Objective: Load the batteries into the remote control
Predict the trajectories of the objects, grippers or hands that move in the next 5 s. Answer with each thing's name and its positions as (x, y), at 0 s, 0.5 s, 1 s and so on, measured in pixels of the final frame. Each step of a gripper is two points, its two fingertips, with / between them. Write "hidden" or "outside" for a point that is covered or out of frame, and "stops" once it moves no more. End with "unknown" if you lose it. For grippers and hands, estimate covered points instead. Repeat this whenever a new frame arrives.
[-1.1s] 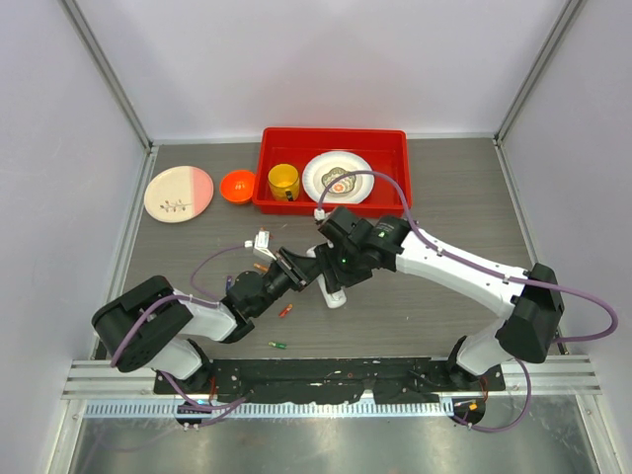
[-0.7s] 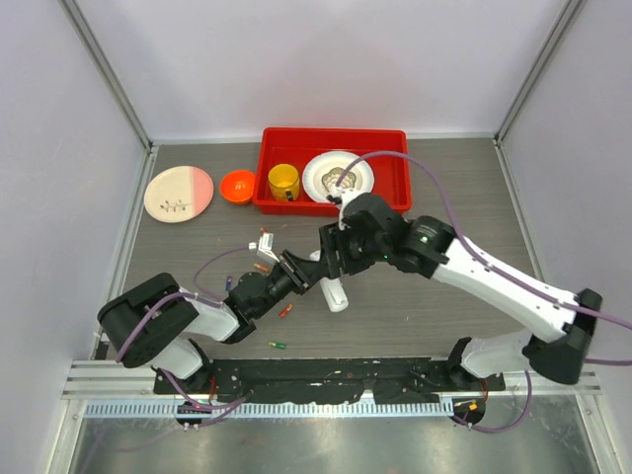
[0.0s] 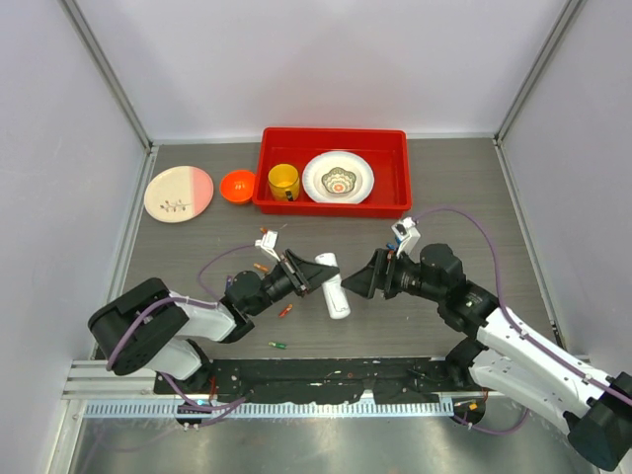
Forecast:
white remote control: (333, 285) (335, 284) (336, 283) (335, 283) (335, 282) (335, 281) (336, 277) (374, 263) (383, 261) (370, 267) (366, 269)
robot's left gripper: (336, 270)/(337, 268) (340, 268)/(340, 266) (340, 267)/(341, 266) (340, 267)/(340, 265) (339, 265)/(340, 264) (339, 266)/(340, 264) (338, 268)/(340, 260) (302, 244)/(305, 244) (287, 266)/(300, 264) (281, 272)/(295, 270) (274, 276)/(293, 270)
robot's right gripper: (342, 283)/(360, 279) (336, 293)/(347, 287) (336, 297)/(344, 294) (334, 294)/(339, 293) (334, 293)/(335, 293) (333, 295)/(336, 294) (335, 292)/(337, 291) (387, 254)/(395, 254) (389, 274)/(397, 271) (370, 281)/(385, 272) (360, 254)/(389, 248)

